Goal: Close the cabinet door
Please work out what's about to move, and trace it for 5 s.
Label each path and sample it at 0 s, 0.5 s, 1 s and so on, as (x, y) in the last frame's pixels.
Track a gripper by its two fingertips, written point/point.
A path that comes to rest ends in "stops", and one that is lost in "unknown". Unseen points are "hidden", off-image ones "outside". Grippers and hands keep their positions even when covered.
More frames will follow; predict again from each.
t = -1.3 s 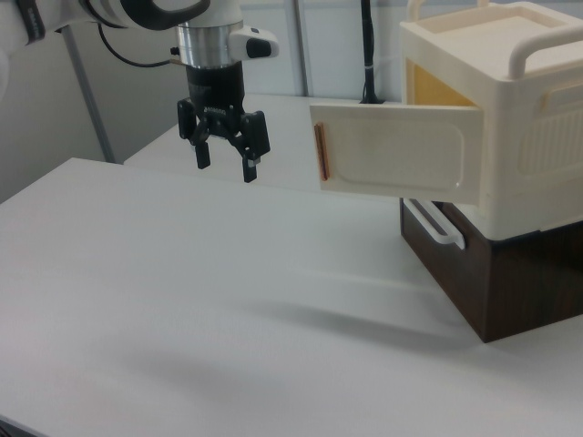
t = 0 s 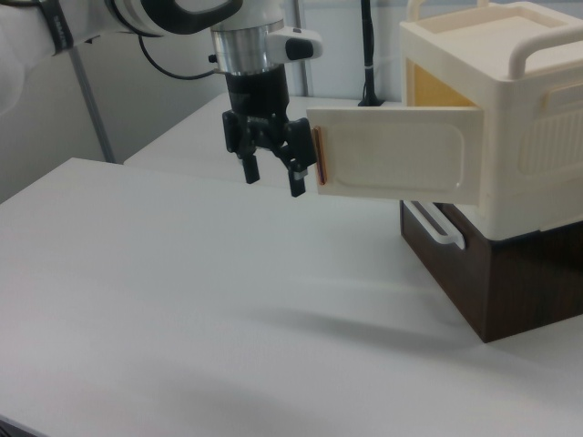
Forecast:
cream cabinet door with orange handle: (395, 155) (404, 149) (413, 143) (423, 138) (434, 135) (440, 133) stops
gripper: (298, 194)/(256, 182) (326, 175)/(303, 169) (329, 162)/(325, 161) (353, 147)/(350, 145) (367, 133)/(363, 130) (385, 123)/(382, 120) (395, 120)/(392, 117) (399, 122)/(395, 120) (428, 123)/(424, 121) (428, 123)/(424, 121) (402, 127)/(398, 125)

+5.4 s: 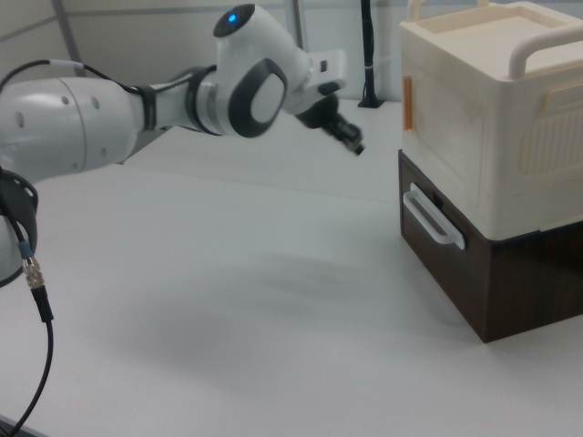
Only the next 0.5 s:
gripper: (360, 152)/(354, 148) (289, 184)/(273, 178)

